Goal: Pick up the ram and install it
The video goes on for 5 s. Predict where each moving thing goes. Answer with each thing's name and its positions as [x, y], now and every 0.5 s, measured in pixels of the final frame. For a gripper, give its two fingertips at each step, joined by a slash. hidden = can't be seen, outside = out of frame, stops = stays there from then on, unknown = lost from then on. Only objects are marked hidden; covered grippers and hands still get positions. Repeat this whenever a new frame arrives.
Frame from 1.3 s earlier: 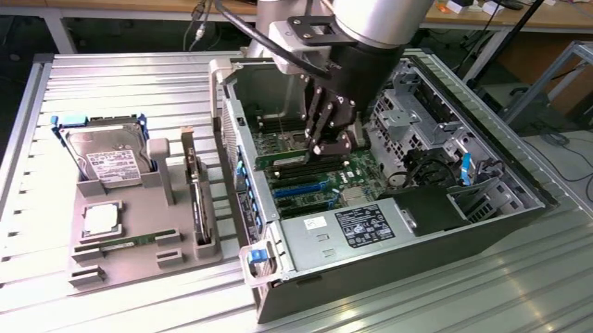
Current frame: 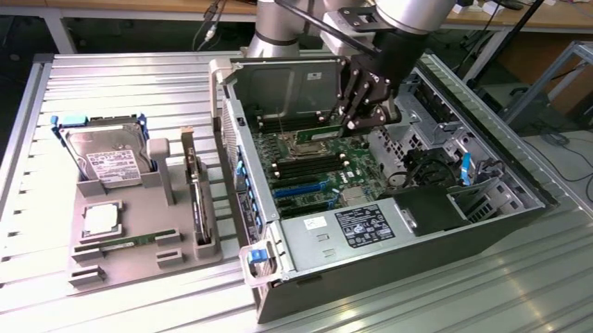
green RAM stick: [329, 132] [325, 129] [321, 126] [317, 123] [315, 122] [314, 123] [314, 128] [314, 134] [314, 141] [313, 146] [313, 151]
gripper: [341, 130]/[343, 132] [339, 135]/[340, 137] [330, 128]/[330, 130] [328, 121]/[329, 123] [328, 121]/[328, 122] [327, 121]/[327, 122] [326, 128]/[326, 130] [325, 134]/[326, 135] [323, 139]/[324, 141] [324, 144]/[325, 146] [324, 150]/[325, 152]

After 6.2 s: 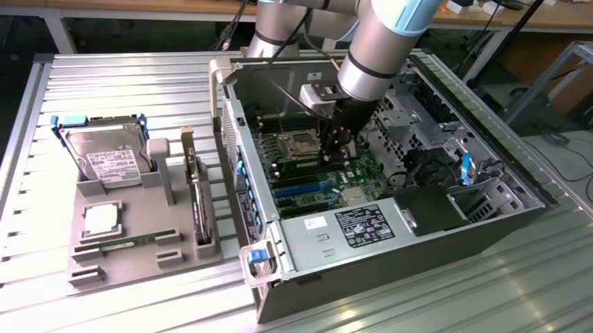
gripper: [321, 162]/[321, 163] [319, 162]/[320, 164] [319, 163]/[320, 165] [319, 163]/[320, 164] [319, 163]/[320, 164] [318, 164]/[319, 166] [318, 165]/[319, 167] [318, 160]/[321, 167] [324, 149]/[324, 150] stops

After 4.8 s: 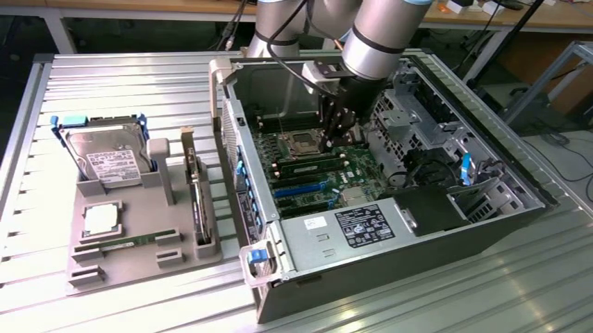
gripper: [324, 149]/[324, 150] [324, 149]/[324, 150] [330, 149]/[330, 149] [341, 149]/[341, 149] [341, 155]/[342, 155] [340, 155]/[340, 155] [328, 157]/[328, 157] [311, 159]/[312, 159] [302, 160]/[302, 160] [287, 162]/[287, 162] [286, 162]/[286, 162]

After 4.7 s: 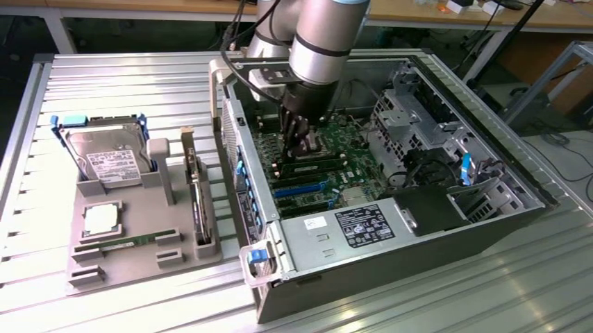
gripper: [286, 160]/[286, 160] [285, 165]/[285, 165] [283, 167]/[283, 167] [284, 164]/[284, 164] [300, 161]/[300, 162] [322, 158]/[322, 158] [342, 148]/[342, 148] [351, 130]/[351, 130] stops

